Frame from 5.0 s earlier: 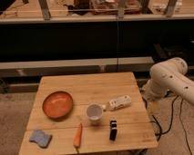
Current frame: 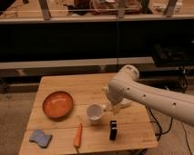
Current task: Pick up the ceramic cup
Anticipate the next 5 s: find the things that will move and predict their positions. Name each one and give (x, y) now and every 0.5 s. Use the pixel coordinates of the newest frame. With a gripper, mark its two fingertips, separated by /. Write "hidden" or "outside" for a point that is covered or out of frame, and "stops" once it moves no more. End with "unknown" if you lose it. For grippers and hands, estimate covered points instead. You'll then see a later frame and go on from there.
robot's right gripper: (114, 110)/(103, 90) (113, 112)/(102, 93) (111, 113)/(100, 94) (110, 115)/(98, 96) (110, 115)/(98, 96) (105, 111)/(92, 93) (100, 110)/(86, 92) (97, 108)/(83, 91) (96, 110)/(82, 94) (96, 112)/(83, 96) (95, 113)/(82, 97)

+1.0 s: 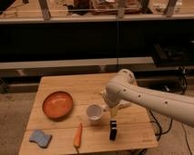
robot's right gripper: (111, 113)/(100, 94) (110, 115)/(98, 96) (110, 115)/(98, 96) (105, 111)/(92, 93) (100, 110)/(86, 92) (97, 108)/(83, 91) (96, 110)/(82, 94) (96, 112)/(83, 96) (95, 113)/(82, 97) (94, 112)/(83, 99) (91, 109)/(86, 102)

